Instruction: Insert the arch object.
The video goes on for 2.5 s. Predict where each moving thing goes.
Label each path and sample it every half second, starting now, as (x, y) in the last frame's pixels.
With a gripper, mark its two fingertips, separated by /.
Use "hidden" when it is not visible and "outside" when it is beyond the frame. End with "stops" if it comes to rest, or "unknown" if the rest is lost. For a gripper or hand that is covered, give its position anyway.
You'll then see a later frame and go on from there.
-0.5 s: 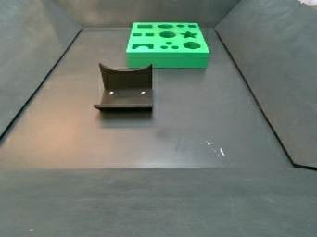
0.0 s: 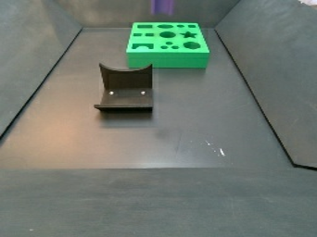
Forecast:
purple arch peg: (162, 6) (155, 17) (148, 21) (143, 23) (143, 23) (147, 24)
robot gripper: outside outside (132, 1)/(159, 2) (129, 1)/(156, 2) (129, 4)/(157, 5) (133, 9)/(160, 10)

